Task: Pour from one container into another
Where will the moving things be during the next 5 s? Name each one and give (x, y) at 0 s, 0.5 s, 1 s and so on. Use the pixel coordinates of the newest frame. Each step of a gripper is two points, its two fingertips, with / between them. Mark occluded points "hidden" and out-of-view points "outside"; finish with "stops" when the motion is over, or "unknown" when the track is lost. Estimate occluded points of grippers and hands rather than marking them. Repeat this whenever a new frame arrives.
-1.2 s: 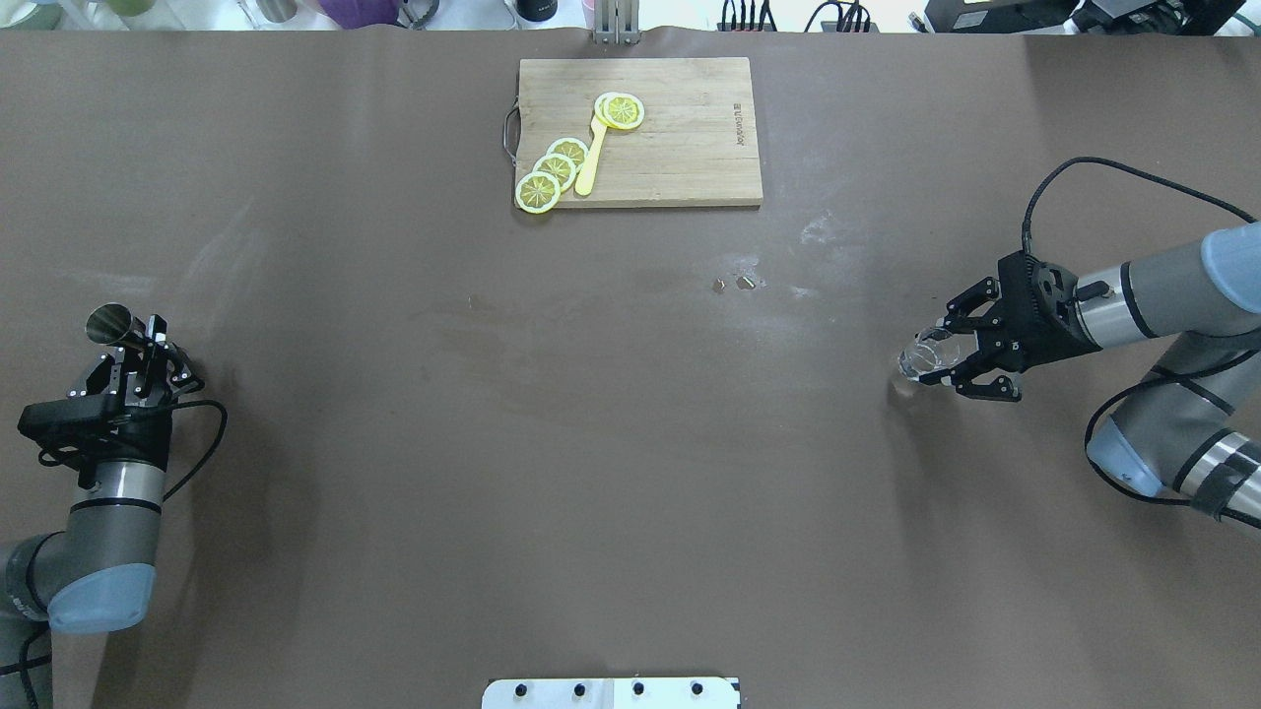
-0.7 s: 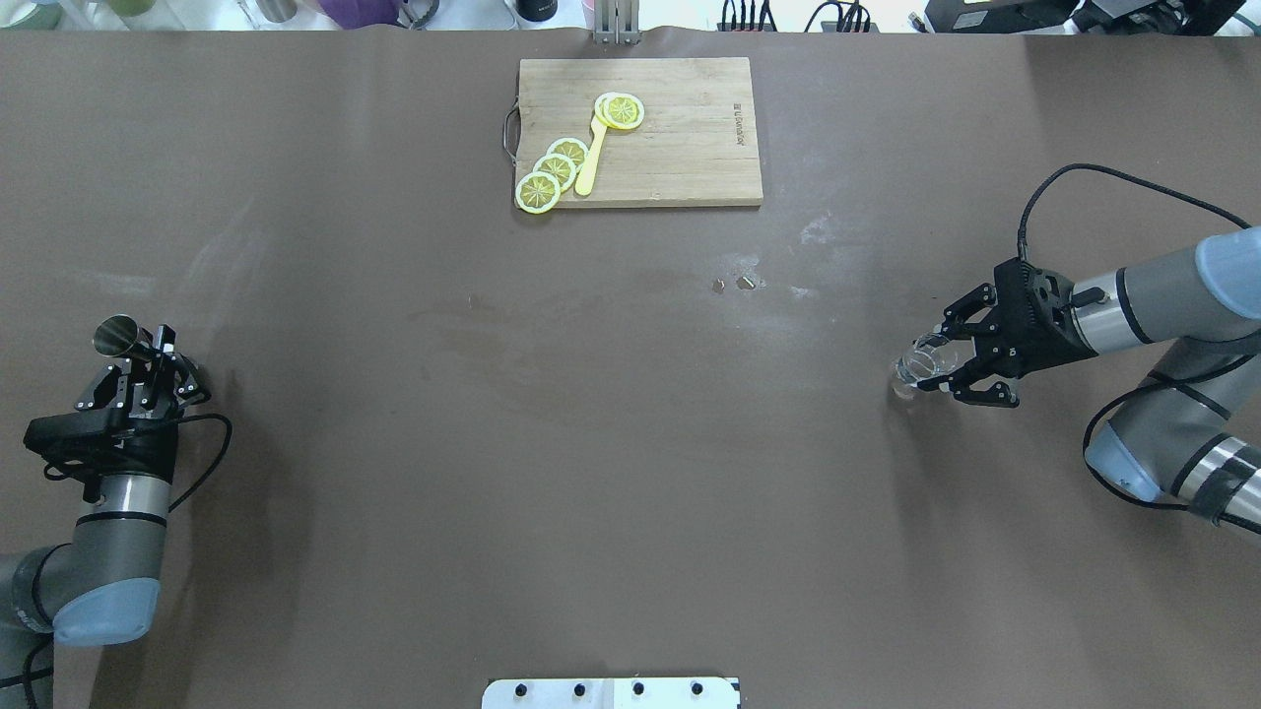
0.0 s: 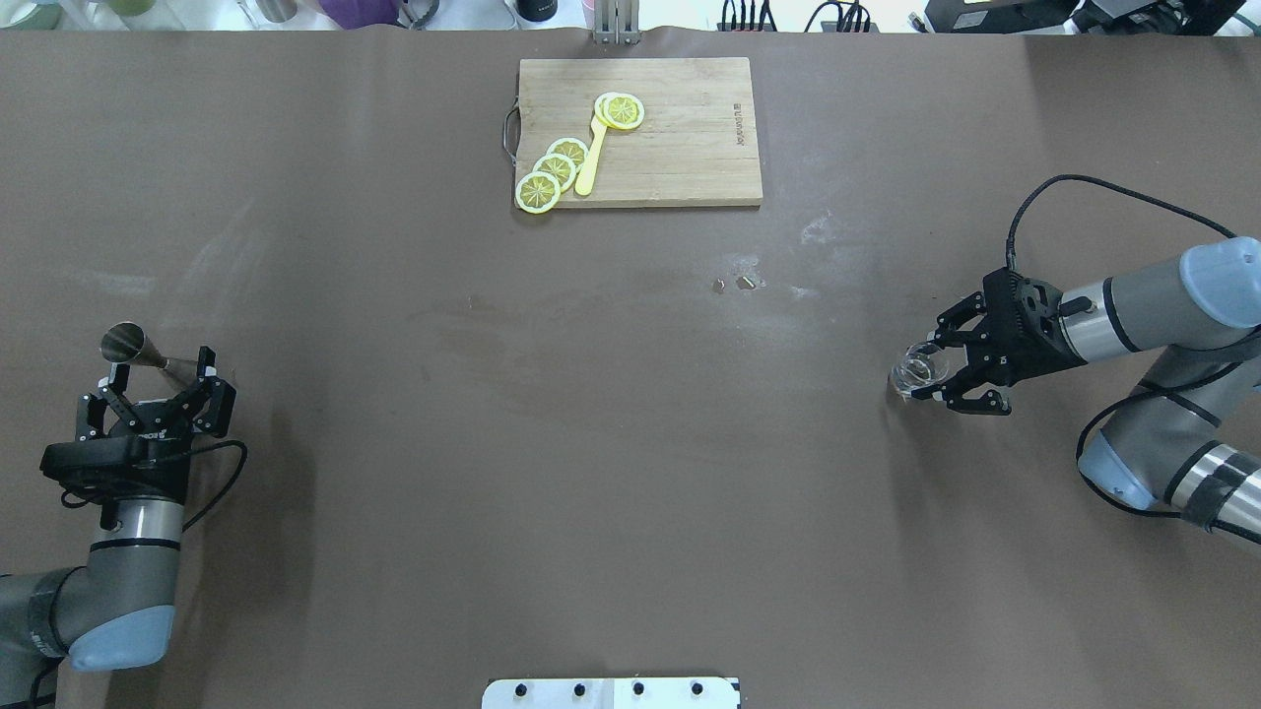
robot's left gripper: (121, 360)/(202, 354) (103, 385)/(189, 385) (193, 431)/(276, 436) (306, 438)/(395, 452) (323, 401)/(409, 418) (268, 340)/(349, 347) (128, 285)/(211, 290) outside/(45, 293) outside outside outside
robot's right gripper: (912, 395)/(908, 353) (914, 406)/(906, 339) (916, 374)/(912, 304) (964, 258)/(978, 187) (1058, 106)/(1105, 53) (1158, 86)/(1230, 63) (1244, 145)/outside outside outside outside outside

